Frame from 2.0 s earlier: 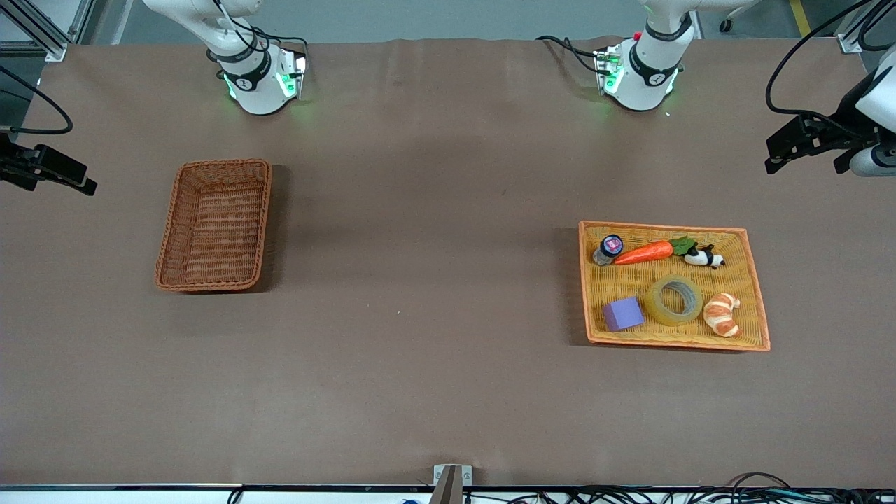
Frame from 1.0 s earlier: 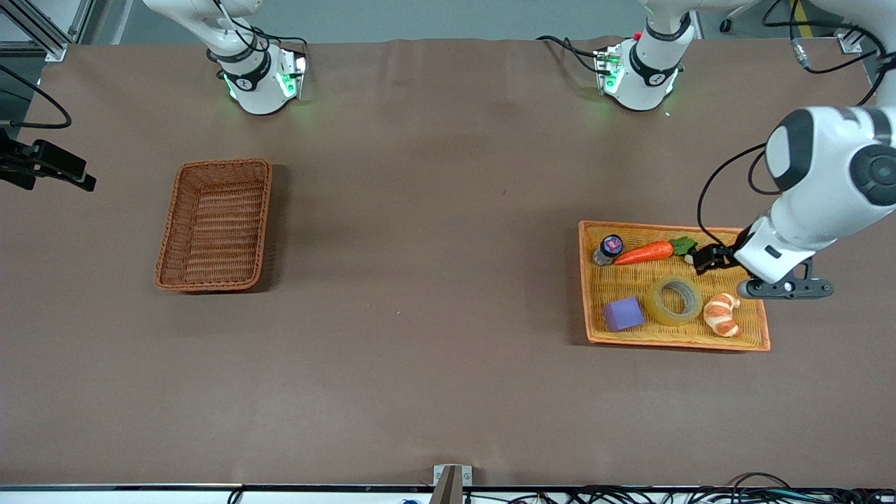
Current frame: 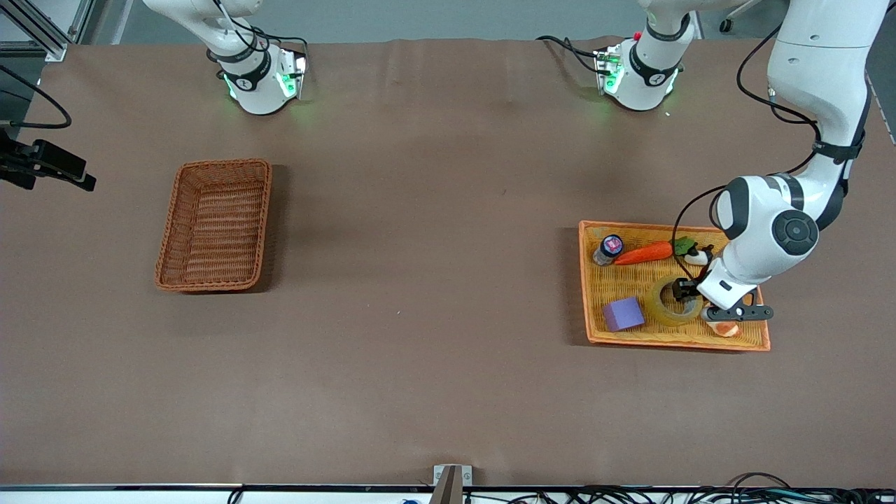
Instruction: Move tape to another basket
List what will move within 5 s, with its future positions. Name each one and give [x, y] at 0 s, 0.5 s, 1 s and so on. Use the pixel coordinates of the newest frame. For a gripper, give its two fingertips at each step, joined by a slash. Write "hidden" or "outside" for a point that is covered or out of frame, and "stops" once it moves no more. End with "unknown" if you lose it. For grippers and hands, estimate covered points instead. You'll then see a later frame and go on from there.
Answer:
yellow tape roll: [673, 300] [678, 305] [662, 300] [542, 285] [443, 266] [410, 266] stops
robot's left gripper: [677, 298]/[703, 297] [688, 303]/[696, 303] [684, 299]/[694, 300] [562, 283]/[572, 282] [455, 258]/[464, 256] [420, 259]/[428, 257] [420, 278]/[450, 270] [580, 303]/[626, 284] [699, 257]/[754, 247] [730, 215]/[785, 214] [732, 206]/[789, 206]
robot's right gripper: [35, 184]/[91, 185] [35, 184]/[91, 185] [35, 184]/[91, 185] [33, 184]/[89, 185] [33, 184]/[89, 185] [33, 184]/[89, 185] [34, 184]/[89, 186] [135, 199]/[189, 198] [333, 253]/[377, 254] [371, 267]/[410, 265] [373, 266]/[409, 263]

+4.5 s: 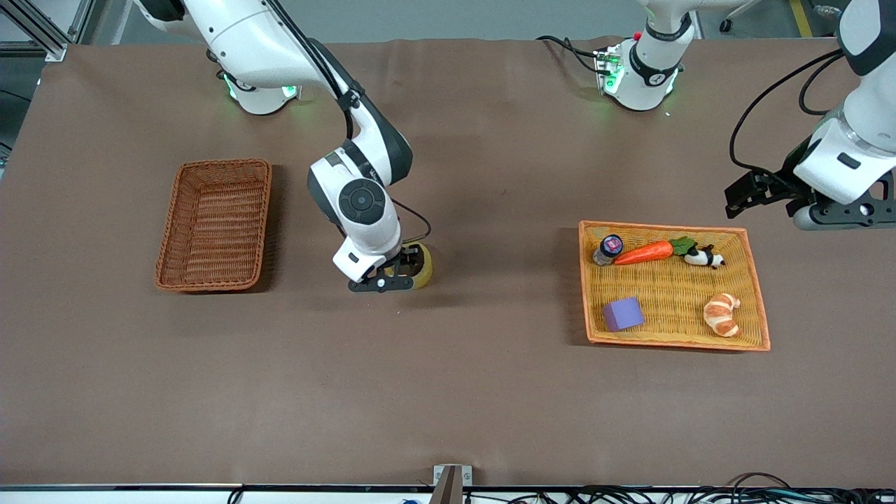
yellow tape roll: [407, 265] [407, 265] [407, 265] [404, 269] [314, 259] [207, 233] [209, 223] [221, 220] stops
robot's left gripper: [730, 213]/[786, 212] [733, 205]/[789, 205] [745, 192]/[805, 194] stops
robot's right gripper: [371, 268]/[410, 265] [373, 266]/[410, 263] [379, 268]/[403, 266] [381, 269]/[390, 269] [281, 256]/[291, 257] [178, 237]/[188, 236] [186, 228]/[194, 226] [198, 226]/[206, 225] [192, 227]/[214, 223] [121, 221]/[164, 218] [49, 207]/[104, 210]

